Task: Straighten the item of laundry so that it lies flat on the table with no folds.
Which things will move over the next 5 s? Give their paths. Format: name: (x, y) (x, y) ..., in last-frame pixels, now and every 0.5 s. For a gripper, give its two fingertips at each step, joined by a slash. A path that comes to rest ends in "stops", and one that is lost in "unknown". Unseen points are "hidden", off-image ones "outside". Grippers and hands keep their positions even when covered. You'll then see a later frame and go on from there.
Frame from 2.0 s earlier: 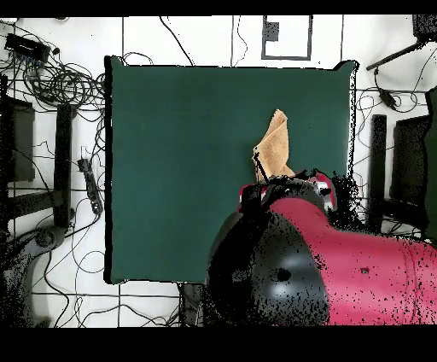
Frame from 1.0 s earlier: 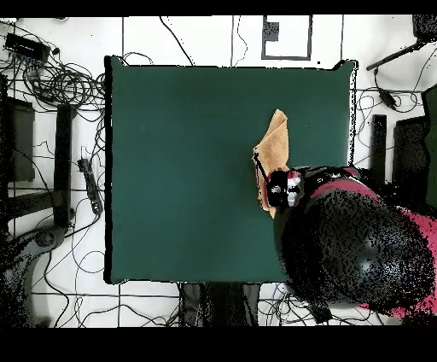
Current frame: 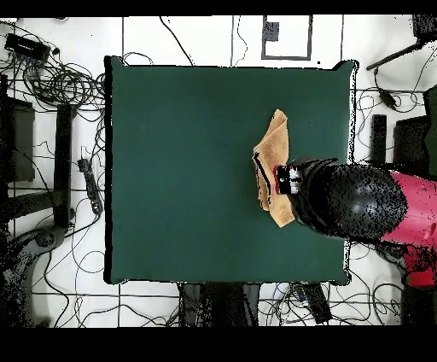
gripper: (290, 169)/(309, 168) (283, 161)/(301, 160) (273, 169)/(289, 168) (266, 178)/(281, 177) (261, 182)/(276, 181) (259, 185)/(273, 184) (259, 184)/(274, 183) (265, 177)/(279, 176) (262, 174)/(277, 173) (257, 175)/(271, 174) (258, 177)/(273, 176)

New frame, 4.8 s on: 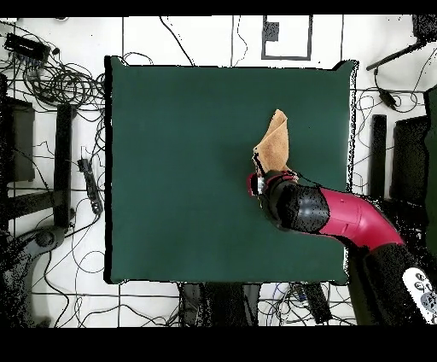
tan towel: (277, 174) (277, 174) (276, 174) (275, 173) (271, 173) (263, 172) (249, 170) (241, 170) (220, 172) (183, 174) (176, 176)
gripper: (257, 175)/(272, 174) (258, 178)/(272, 178) (256, 181)/(269, 181) (262, 179)/(262, 179) (260, 179)/(260, 179) (247, 178)/(247, 178) (228, 174)/(228, 174) (223, 173)/(223, 173) (199, 178)/(199, 178) (152, 184)/(152, 184) (154, 181)/(154, 181)

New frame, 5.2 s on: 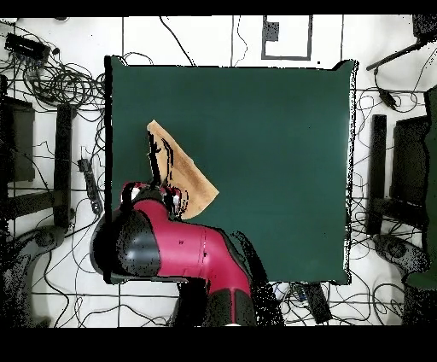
tan towel: (178, 176) (187, 173) (221, 166) (264, 174) (286, 172) (307, 179) (326, 174) (340, 174) (337, 174) (336, 173) (340, 171)
gripper: (161, 180)/(161, 180) (179, 175)/(179, 175) (233, 172)/(233, 172) (283, 165)/(283, 165) (305, 170)/(305, 170) (329, 185)/(329, 185) (359, 186)/(359, 186) (370, 184)/(370, 184) (370, 184)/(370, 184) (370, 184)/(370, 184) (374, 182)/(374, 182)

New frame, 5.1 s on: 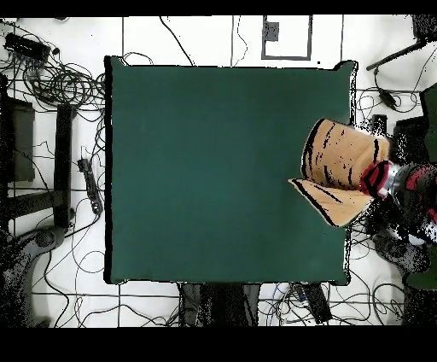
tan towel: (341, 171) (342, 161) (351, 159) (352, 153) (349, 146) (338, 149) (316, 154) (301, 160) (293, 169) (282, 179) (268, 186)
gripper: (374, 179)/(374, 179) (380, 173)/(380, 173) (388, 170)/(388, 170) (389, 161)/(389, 161) (383, 152)/(383, 152) (365, 157)/(365, 157) (334, 166)/(334, 166) (312, 170)/(312, 170) (300, 180)/(300, 180) (282, 190)/(282, 190) (264, 201)/(264, 201)

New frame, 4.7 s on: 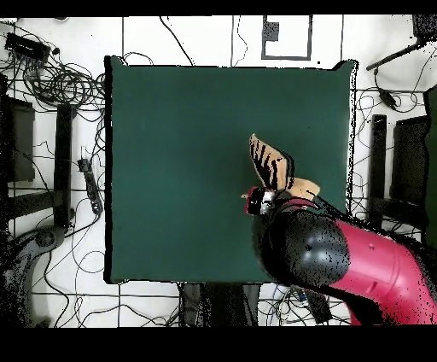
tan towel: (279, 182) (264, 187) (267, 186) (289, 192) (323, 195) (341, 177) (347, 176) (343, 178) (341, 171) (340, 168) (336, 166)
gripper: (277, 193)/(277, 193) (263, 201)/(263, 201) (270, 201)/(270, 201) (300, 209)/(300, 209) (353, 213)/(353, 213) (378, 194)/(378, 194) (388, 186)/(388, 186) (378, 186)/(378, 186) (373, 181)/(373, 181) (369, 176)/(369, 176) (361, 182)/(361, 182)

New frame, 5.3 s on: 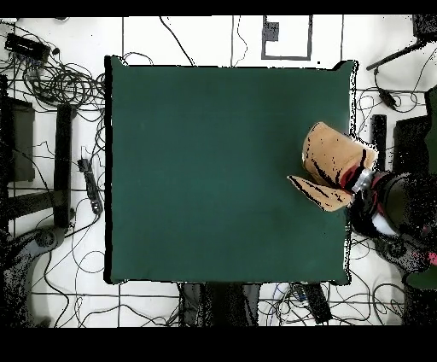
tan towel: (335, 165) (333, 166) (324, 165) (313, 164) (305, 164) (297, 165) (285, 171) (270, 170) stops
gripper: (357, 182)/(357, 182) (352, 181)/(352, 181) (343, 181)/(343, 181) (329, 182)/(329, 182) (314, 180)/(314, 180) (307, 179)/(307, 179) (293, 175)/(310, 182) (266, 181)/(284, 188) (271, 187)/(288, 197) (327, 191)/(340, 204) (328, 186)/(340, 199)

